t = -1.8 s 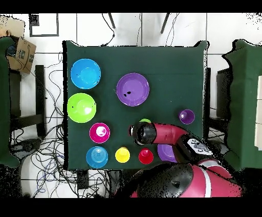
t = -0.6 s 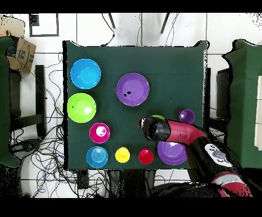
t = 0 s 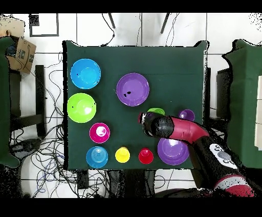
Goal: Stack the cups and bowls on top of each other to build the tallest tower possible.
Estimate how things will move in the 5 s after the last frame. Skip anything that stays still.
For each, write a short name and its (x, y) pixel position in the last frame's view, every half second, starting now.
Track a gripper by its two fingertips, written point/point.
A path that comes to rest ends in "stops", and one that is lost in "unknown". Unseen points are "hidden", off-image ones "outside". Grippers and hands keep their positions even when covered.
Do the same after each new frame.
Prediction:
purple bowl: (133, 89) (133, 89) (133, 89) (133, 89) (133, 89) (133, 89) (133, 89) (131, 86) (132, 83) stops
gripper: (147, 117)/(147, 117) (145, 117)/(145, 117) (145, 115)/(145, 115) (142, 114)/(142, 114) (135, 114)/(135, 114) (124, 95)/(124, 95) (115, 79)/(115, 79) (116, 77)/(116, 77) (121, 75)/(121, 75) (123, 74)/(123, 74) (123, 73)/(123, 73)

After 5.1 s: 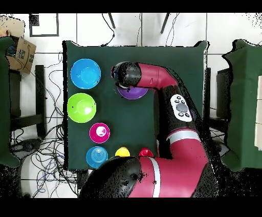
small green cup: hidden hidden hidden hidden (140, 87) (140, 87) (132, 83) (133, 84) stops
gripper: (123, 72)/(123, 72) (124, 72)/(124, 72) (128, 82)/(128, 82) (132, 87)/(132, 87) (131, 88)/(131, 88) (129, 88)/(132, 89) (125, 90)/(132, 91) (124, 91)/(132, 92) (123, 91)/(131, 92) (122, 92)/(130, 93) (118, 94)/(127, 94)

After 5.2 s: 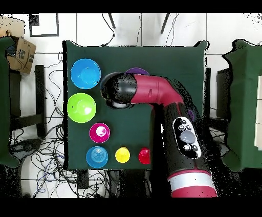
gripper: (112, 92)/(121, 93) (98, 89)/(107, 90) (89, 92)/(98, 93) (89, 103)/(97, 104) (91, 109)/(99, 110) (92, 109)/(99, 110) (92, 109)/(99, 110) (92, 108)/(97, 109) (94, 106)/(95, 106) (93, 106)/(95, 106) (96, 105)/(96, 105)

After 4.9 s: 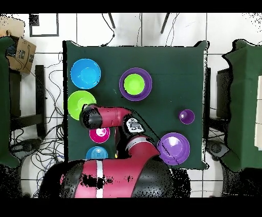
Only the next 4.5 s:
large green bowl: (82, 106) (88, 103) (95, 102) (96, 96) (97, 85) (107, 74) (119, 72) (128, 73) (132, 77) (133, 80)
gripper: (94, 105)/(95, 106) (101, 105)/(101, 105) (112, 107)/(112, 107) (111, 102)/(111, 102) (113, 92)/(113, 92) (122, 81)/(122, 81) (133, 80)/(133, 80) (141, 81)/(141, 81) (145, 84)/(145, 84) (143, 89)/(143, 89)

